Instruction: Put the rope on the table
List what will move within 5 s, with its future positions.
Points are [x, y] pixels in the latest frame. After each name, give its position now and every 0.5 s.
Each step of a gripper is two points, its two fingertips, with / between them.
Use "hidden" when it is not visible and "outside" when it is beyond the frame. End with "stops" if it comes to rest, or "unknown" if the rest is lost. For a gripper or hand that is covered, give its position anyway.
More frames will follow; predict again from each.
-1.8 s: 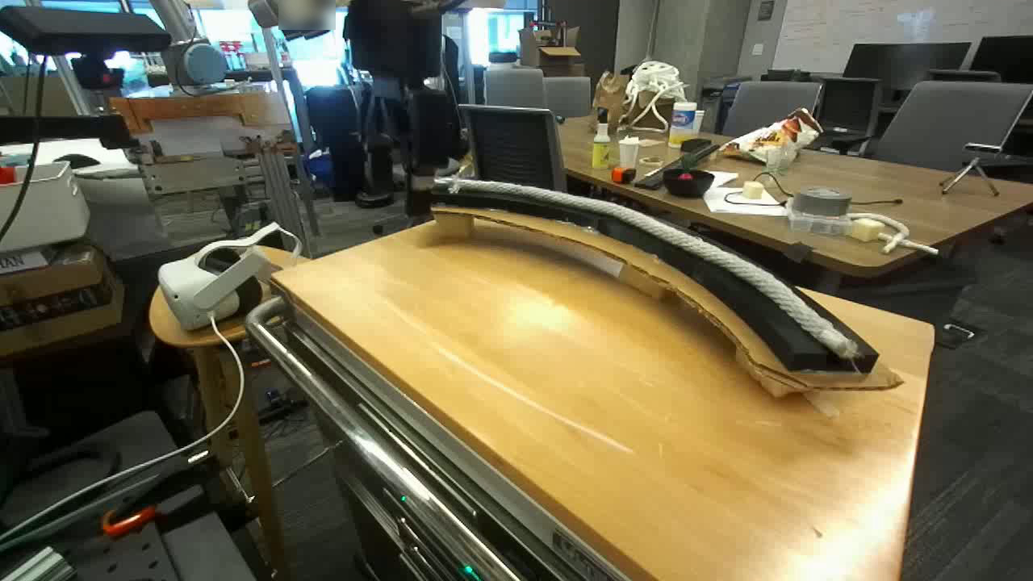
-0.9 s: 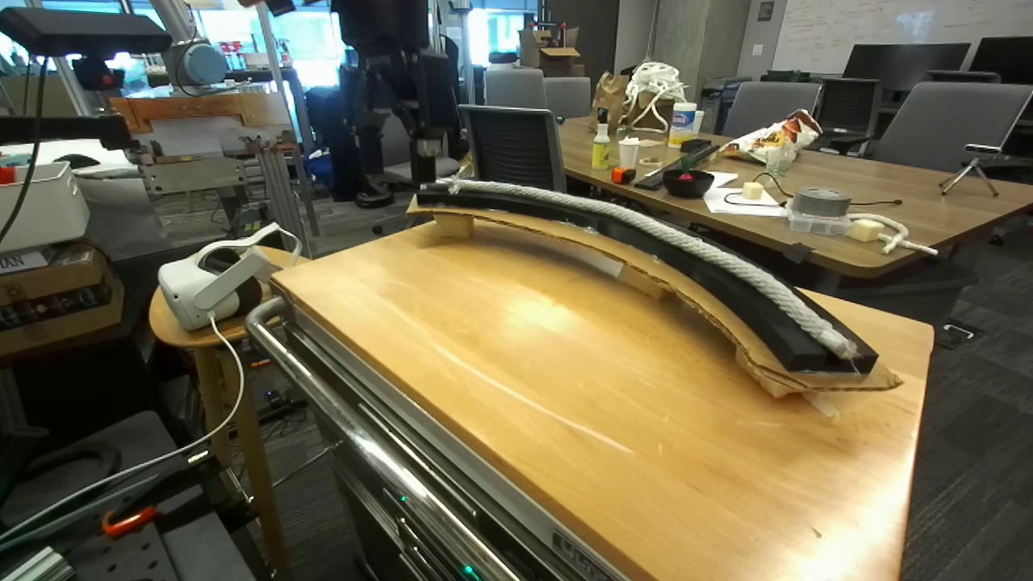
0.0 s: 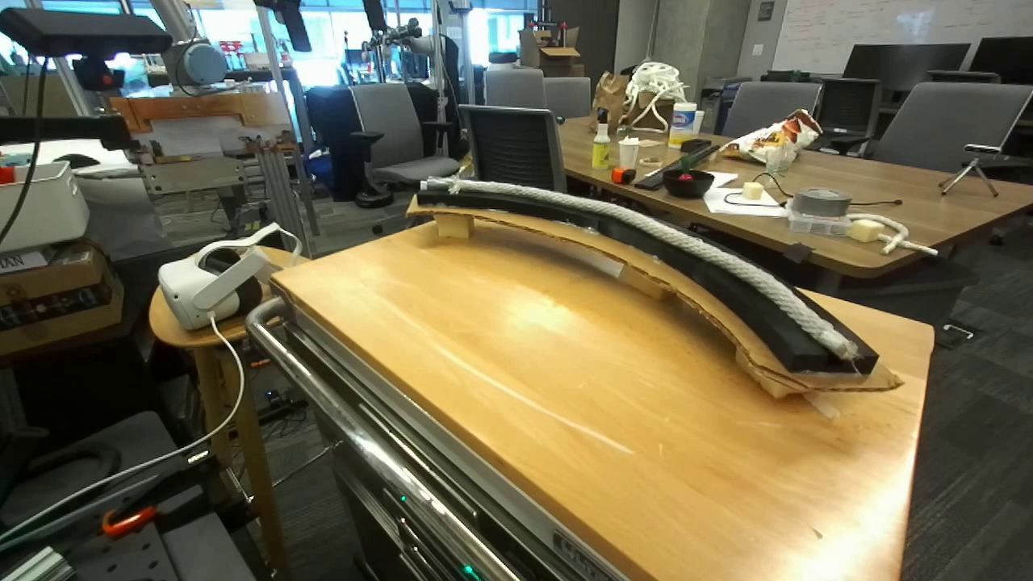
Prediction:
gripper: [379, 28]/[309, 50] outside outside outside outside [418, 24]/[358, 25] [465, 108]/[422, 112] [474, 111]/[431, 114] [469, 169]/[433, 171] [469, 184]/[443, 186] [457, 188]/[450, 188]

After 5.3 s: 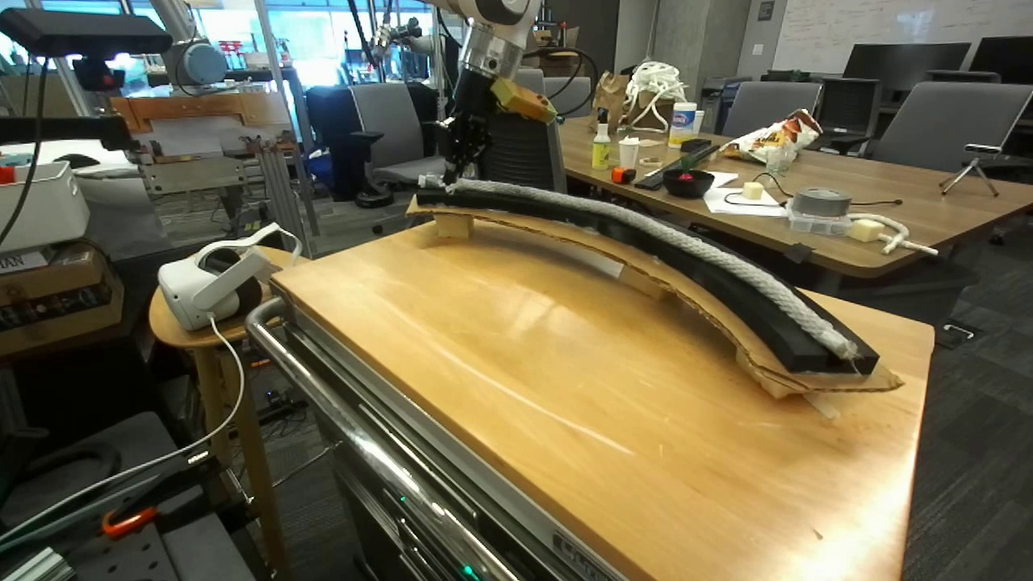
white rope: [659, 231] [641, 228] [617, 234] [604, 232] [592, 231] [586, 229] [579, 228] stops
gripper: [453, 186]/[450, 186] [432, 164]/[429, 164] [396, 200]/[393, 199] [396, 198]/[392, 198] [378, 226]/[373, 226] [399, 255]/[385, 258] [444, 211]/[398, 235] [473, 208]/[404, 242] [468, 224]/[398, 256] [477, 211]/[402, 227] [483, 209]/[411, 228]

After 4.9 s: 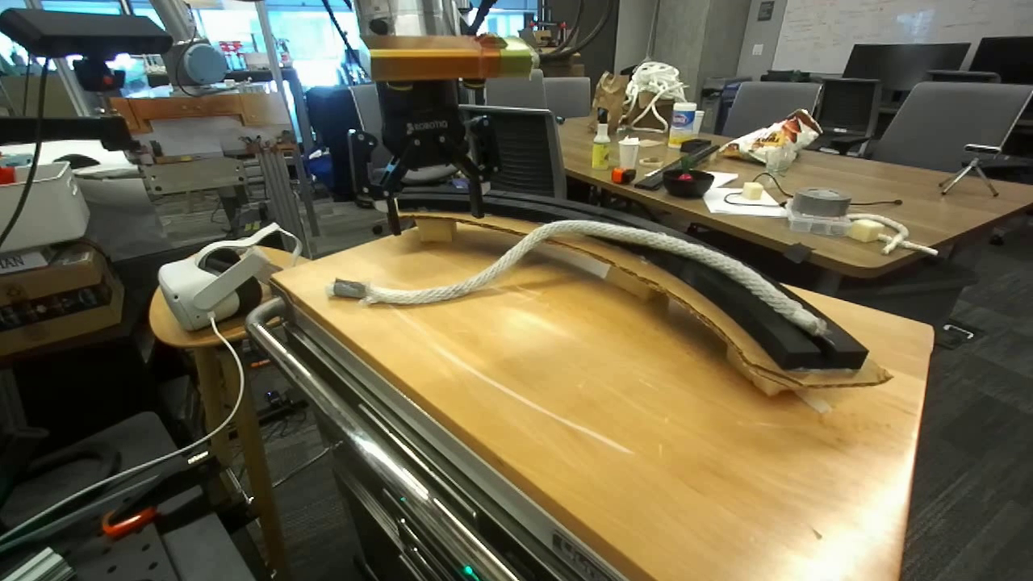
gripper: [476, 218]/[401, 234] [521, 194]/[451, 217] [553, 205]/[482, 232] [651, 172]/[588, 208] [707, 178]/[645, 212] [728, 200]/[668, 232] [755, 233]/[700, 258] [757, 258]/[727, 269] [758, 272]/[733, 277] [742, 279]/[735, 280] [751, 268]/[743, 269]

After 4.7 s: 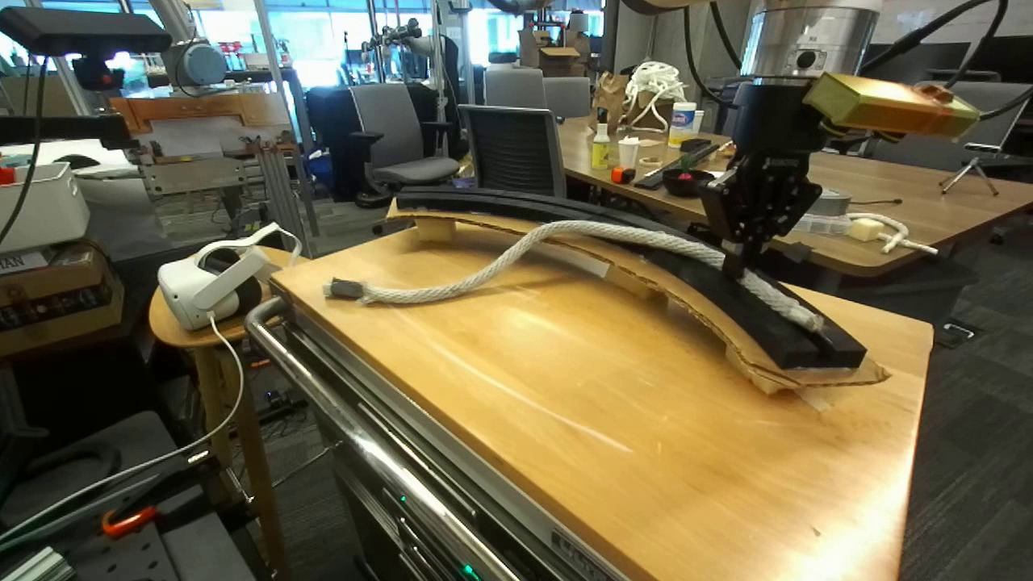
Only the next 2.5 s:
white rope: [576, 228] [571, 240] [566, 253] [571, 266] [575, 279] [575, 279]
gripper: [742, 279]/[735, 280] [759, 257]/[751, 257] [696, 293]/[685, 291] [655, 365]/[645, 363] [706, 386]/[668, 380] [844, 206]/[724, 220]

